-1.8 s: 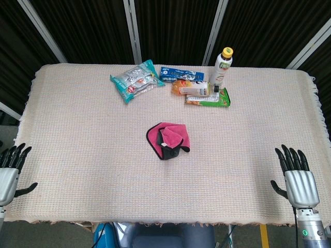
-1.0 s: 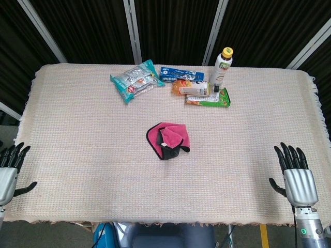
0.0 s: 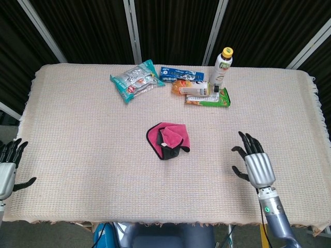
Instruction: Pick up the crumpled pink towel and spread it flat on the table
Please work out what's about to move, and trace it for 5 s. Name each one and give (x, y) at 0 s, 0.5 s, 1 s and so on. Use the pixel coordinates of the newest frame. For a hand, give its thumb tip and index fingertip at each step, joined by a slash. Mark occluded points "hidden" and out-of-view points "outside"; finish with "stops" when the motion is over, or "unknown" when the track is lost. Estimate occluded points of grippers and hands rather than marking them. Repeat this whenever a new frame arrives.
pink and gray towel: (168, 140) (168, 140) (168, 140) (168, 140) (167, 140) (167, 140) (168, 136) (166, 125) (170, 102) (171, 97) (167, 101)
left robot hand: (36, 178)/(27, 142) (40, 176)/(33, 141) (42, 175)/(35, 139) (44, 175)/(37, 140) (46, 176)/(39, 141) (46, 177)/(39, 141) (46, 177)/(39, 141) (49, 174)/(41, 139) (56, 167)/(47, 132) (73, 146)/(64, 111) (98, 121)/(91, 89)
right robot hand: (233, 166)/(232, 150) (198, 155)/(197, 141) (184, 153)/(184, 142) (179, 155)/(178, 144) (173, 157)/(172, 147) (173, 154)/(172, 144) (178, 130)/(177, 120) (177, 111)/(174, 98) (180, 89)/(178, 74) (180, 82)/(178, 67) (177, 85)/(175, 71)

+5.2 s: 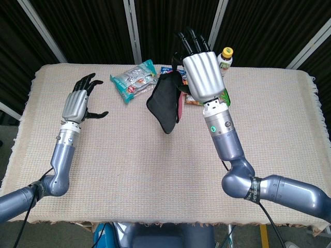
pink and gray towel: (167, 101) (165, 107) (167, 104) (163, 109) (165, 107) (164, 108) (166, 106) (171, 102) (176, 101) (182, 104) (183, 108)
left robot hand: (108, 112)/(103, 82) (128, 110)/(125, 85) (140, 113)/(139, 89) (147, 116)/(150, 93) (152, 117)/(151, 102) (150, 117)/(149, 105) (148, 114)/(147, 104) (142, 103)/(140, 95) (139, 96)/(136, 88) (143, 97)/(141, 90) (152, 104)/(151, 96)
right robot hand: (177, 86)/(174, 71) (175, 89)/(172, 74) (174, 92)/(171, 76) (174, 92)/(171, 76) (176, 92)/(173, 77) (177, 93)/(174, 77) (182, 94)/(180, 78) (197, 95)/(196, 83) (210, 95)/(210, 85) (219, 93)/(220, 85) (216, 98)/(217, 90)

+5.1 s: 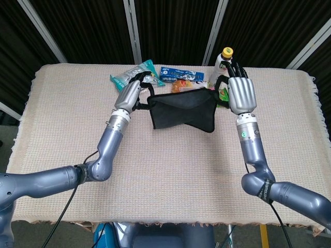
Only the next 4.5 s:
pink and gray towel: (184, 109) (183, 126) (182, 140) (182, 147) (181, 151) (180, 155) (179, 160) (179, 164) stops
left robot hand: (154, 105)/(153, 97) (153, 133)/(152, 127) (153, 152)/(150, 147) (153, 164)/(150, 158) (151, 172)/(149, 167) (149, 180)/(147, 176) (147, 193)/(151, 181) (143, 192)/(151, 164) (112, 171)/(114, 136) (51, 176)/(40, 141)
right robot hand: (216, 99)/(216, 90) (219, 126)/(219, 120) (217, 150)/(218, 145) (217, 163)/(218, 158) (215, 171)/(216, 166) (214, 179)/(214, 174) (212, 183)/(209, 172) (214, 185)/(214, 157) (241, 175)/(244, 145) (284, 174)/(295, 144)

